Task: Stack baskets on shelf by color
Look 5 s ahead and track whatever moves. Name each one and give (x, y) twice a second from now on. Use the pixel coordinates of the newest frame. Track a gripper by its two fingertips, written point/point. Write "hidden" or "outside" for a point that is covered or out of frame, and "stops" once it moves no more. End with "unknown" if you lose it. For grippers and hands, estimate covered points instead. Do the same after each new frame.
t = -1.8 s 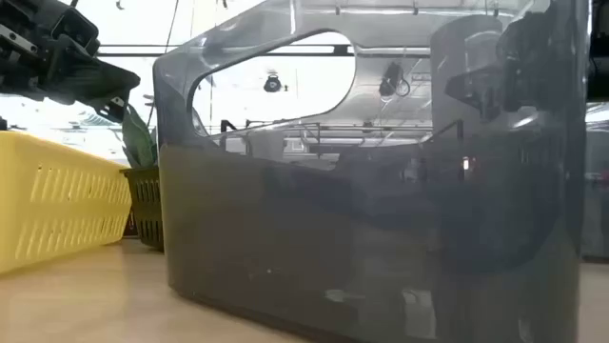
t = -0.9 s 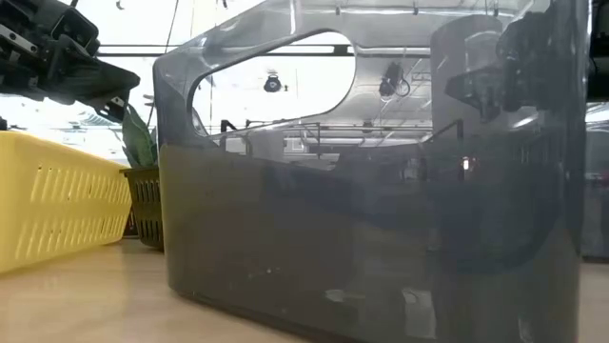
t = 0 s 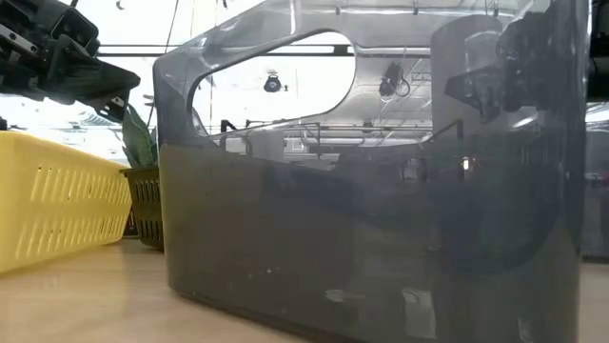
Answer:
robot's right gripper: (446, 80)/(442, 87) (446, 80)/(442, 87) (462, 10)/(456, 21) (451, 29)/(446, 40) (476, 22)/(474, 26) (492, 33)/(490, 36) (496, 89)/(494, 92) (540, 68)/(540, 68) outside outside outside

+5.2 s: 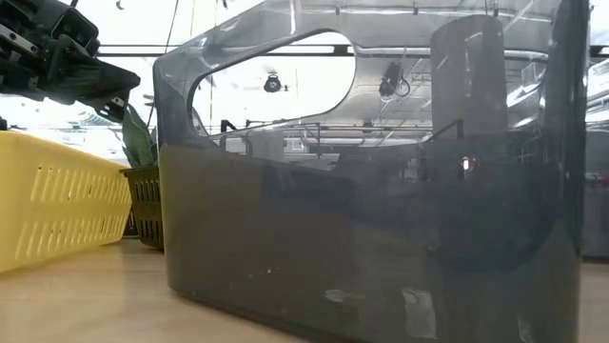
translucent gray bin with handle: hidden hidden hidden (574, 33) (540, 28) (539, 22) (541, 30) (535, 48) (529, 70) (528, 87) (537, 121)

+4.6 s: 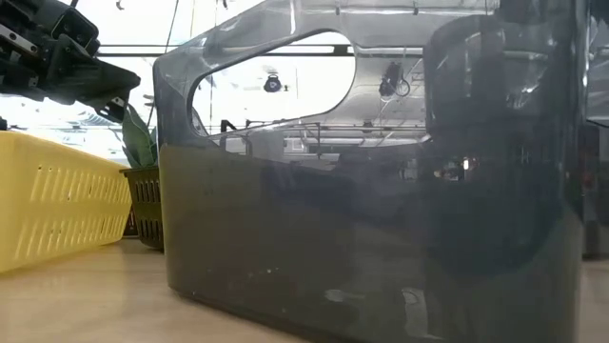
translucent gray bin with handle: (373, 176) (373, 176) (373, 176) (382, 174) (393, 172) (404, 170) (414, 107) (424, 44) (468, 27) (534, 40) (557, 110)
translucent gray bin with handle: (528, 91) (539, 128) (550, 166) (552, 173) stops
robot's right gripper: outside outside outside outside outside/(528, 106) (603, 237)/(584, 233) outside/(607, 239) (556, 78)/(556, 78) outside outside outside

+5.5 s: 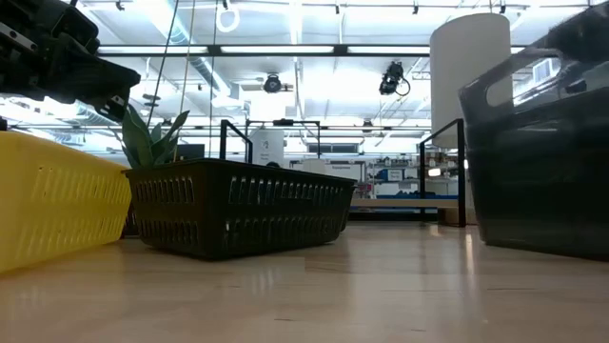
translucent gray bin with handle: (563, 129) (567, 143) (567, 146) (564, 149) (558, 154) (552, 158) (544, 162) stops
translucent gray bin with handle: (567, 191) (567, 191) (567, 191) (564, 190) (558, 189) (552, 189) (542, 188) stops
translucent gray bin with handle: (567, 173) (567, 173) (567, 173) (564, 174) (558, 175) (552, 175) (543, 176) stops
robot's right gripper: outside outside (605, 88)/(568, 105) outside outside/(605, 134) (492, 161)/(478, 152) (421, 85)/(411, 84) (377, 7)/(366, 24) (272, 65)/(258, 70) outside (201, 65)/(195, 76)

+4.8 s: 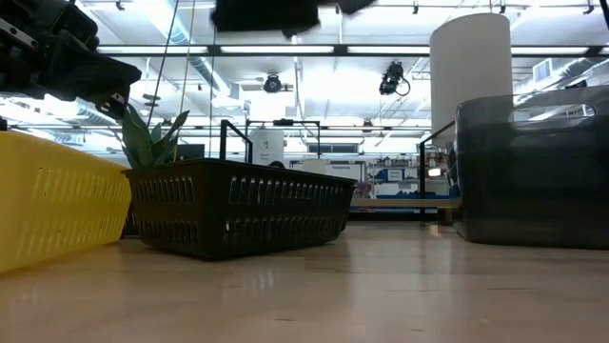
black slotted basket: (238, 207) (238, 207) (238, 207) (238, 207) (248, 196) (283, 151) (289, 123) (309, 157) (324, 184) (324, 204) (324, 204)
black slotted basket: (289, 209) (289, 209) (289, 209) (289, 209) (289, 209) (289, 209) (293, 209) (311, 209) (324, 210) stops
robot's right gripper: (224, 2)/(213, 23) (223, 128)/(212, 133) (253, 156)/(236, 154) (265, 196)/(250, 189) (273, 199)/(269, 198) (277, 97)/(277, 97) (270, 117)/(270, 117) (285, 165)/(285, 165) (304, 173)/(304, 173) (252, 110)/(255, 114) (173, 85)/(181, 91)

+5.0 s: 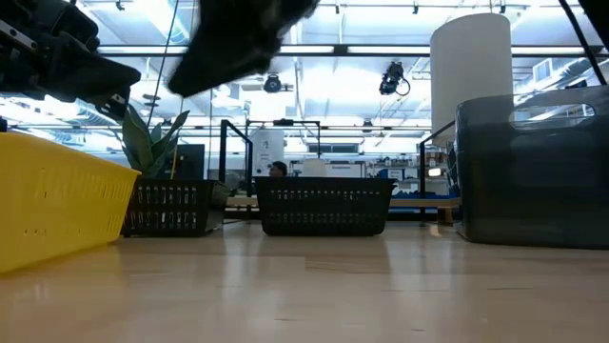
black slotted basket: (324, 204) (324, 204) (324, 204) (324, 204) (324, 204) (324, 204) (324, 204) (330, 203) (350, 203) (341, 203) (341, 203)
black slotted basket: (324, 210) (324, 210) (324, 210) (324, 210) (324, 210) (324, 210) (324, 210) (330, 209) (350, 208) (341, 208) (341, 208)
black slotted basket: (171, 207) (171, 207) (171, 207) (177, 170) (209, 115) (268, 77) (308, 106) (330, 139) (355, 169) (342, 190) (342, 194)
robot's left gripper: (139, 77)/(137, 75) (140, 81)/(138, 79) (141, 85)/(138, 83) (141, 86)/(138, 83) (141, 85)/(138, 84) (141, 85)/(138, 84) (141, 86)/(138, 84) stops
robot's right gripper: (173, 85)/(181, 91) (165, 126)/(174, 127) (170, 199)/(177, 191) (189, 195)/(189, 194) (218, 75)/(218, 75) (279, 0)/(280, 3) (292, 57)/(294, 59) (296, 99)/(298, 100) (319, 148)/(321, 149) (306, 172)/(316, 173) (303, 150)/(319, 154)

